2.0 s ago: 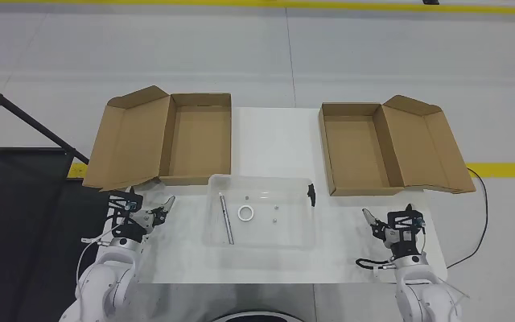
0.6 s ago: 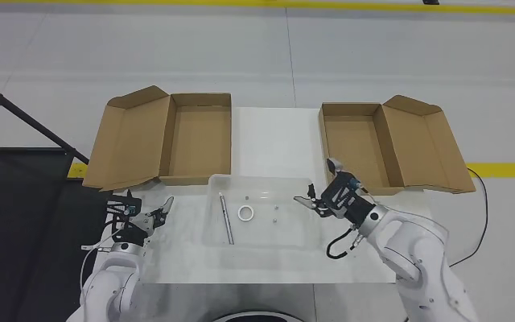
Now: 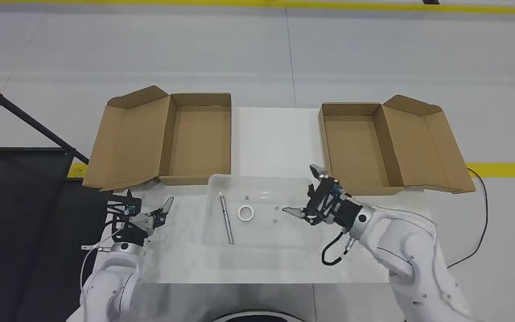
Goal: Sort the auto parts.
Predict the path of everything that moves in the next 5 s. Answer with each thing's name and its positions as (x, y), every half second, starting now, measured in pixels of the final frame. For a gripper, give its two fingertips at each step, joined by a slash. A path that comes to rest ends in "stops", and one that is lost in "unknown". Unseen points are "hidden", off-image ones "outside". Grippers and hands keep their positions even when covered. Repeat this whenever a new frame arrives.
small silver screw: (276, 208) hidden (276, 208) (276, 208) hidden (278, 168) (291, 150) (320, 126) (338, 132) (356, 138) (355, 143)
robot's right gripper: (282, 211)/(313, 164) (268, 226)/(283, 177) (272, 211)/(276, 196) (273, 212)/(277, 197) (271, 195)/(271, 194) (277, 167)/(277, 167) (279, 163)/(280, 163) (339, 114)/(340, 114) (334, 127)/(334, 126) (356, 134)/(357, 133) (355, 138)/(355, 138)

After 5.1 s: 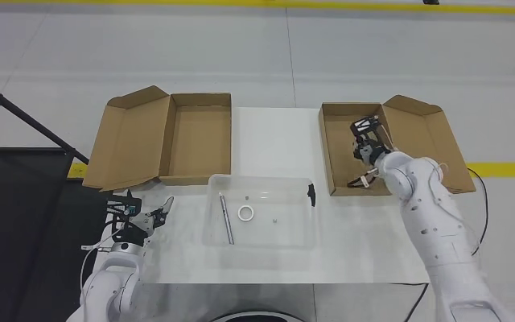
small silver screw: (274, 221) (274, 221) (274, 221) (274, 221) (274, 221) (274, 221) hidden hidden (274, 221) hidden (300, 144)
robot's right gripper: (354, 141)/(355, 141) (353, 142)/(357, 141) (349, 139)/(368, 132) (319, 145)/(355, 116) (316, 148)/(351, 116) (275, 210)/(281, 160) (270, 227)/(270, 202) (269, 225)/(271, 210) (272, 221)/(272, 217) (270, 198)/(270, 197) (303, 140)/(304, 139)

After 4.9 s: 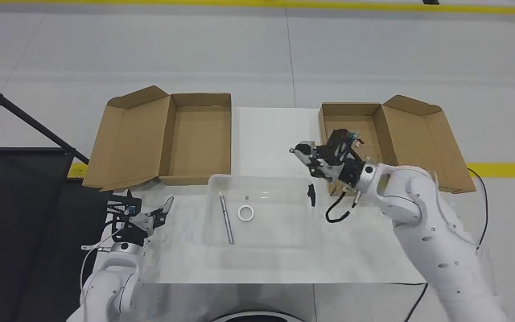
small silver screw: (291, 150) (334, 142) (355, 158) (357, 162) (357, 161) (357, 161) hidden hidden hidden hidden (357, 161)
robot's right gripper: (293, 149)/(293, 148) (328, 136)/(328, 135) (356, 159)/(357, 158) (357, 158)/(357, 157) (351, 160)/(360, 156) (331, 149)/(364, 126) (284, 162)/(310, 113) (254, 201)/(259, 141) (253, 207)/(254, 149) (241, 222)/(246, 167) (238, 217)/(247, 186)

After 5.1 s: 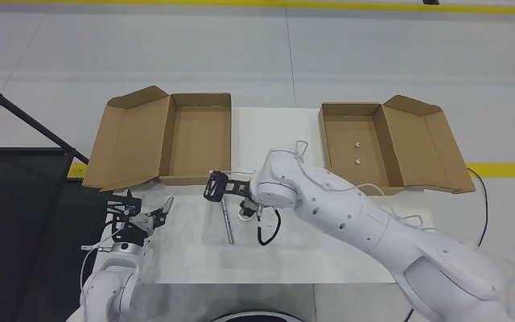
white ring: (245, 213) (245, 213) (245, 213) (241, 204) (237, 195) (233, 186) (228, 176) (219, 161) (216, 156) stops
robot's right gripper: (240, 215)/(247, 190) (242, 216)/(249, 197) (244, 212)/(249, 201) (245, 205)/(245, 204) (240, 178)/(240, 178) (236, 169)/(236, 168) (229, 169)/(229, 168) (217, 150)/(217, 150) (215, 149)/(216, 148) (210, 150)/(218, 144) (203, 142)/(214, 133)

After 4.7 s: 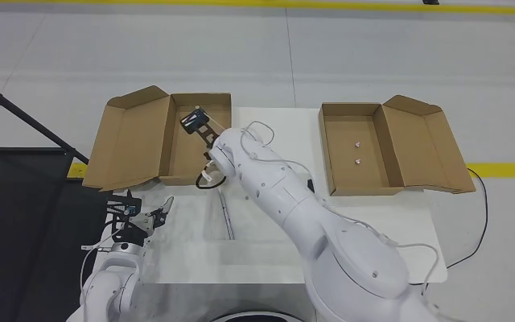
robot's left gripper: (124, 192)/(175, 199) (124, 192)/(175, 199) (124, 192)/(175, 199) (124, 192)/(175, 199) (124, 192)/(175, 199) (121, 184)/(174, 195) (149, 150)/(198, 184) (212, 143)/(233, 199) (239, 134)/(249, 190) (251, 153)/(244, 206) (265, 175)/(235, 215)
robot's right gripper: (208, 149)/(218, 142) (197, 134)/(211, 122) (170, 124)/(183, 105) (166, 141)/(173, 110) (177, 165)/(186, 106) (177, 168)/(185, 107) (207, 198)/(212, 128) (246, 230)/(263, 156) (281, 234)/(316, 163) stops

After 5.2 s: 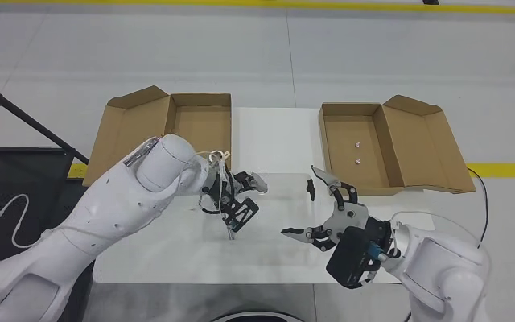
robot's left gripper: (268, 181)/(233, 216) (267, 187)/(228, 217) (268, 192)/(228, 219) (260, 200)/(219, 216) (254, 204)/(229, 214) (255, 207)/(224, 218) (249, 212)/(219, 223) (247, 213)/(221, 223) (241, 211)/(219, 219) (243, 211)/(223, 219) (242, 215)/(230, 219)

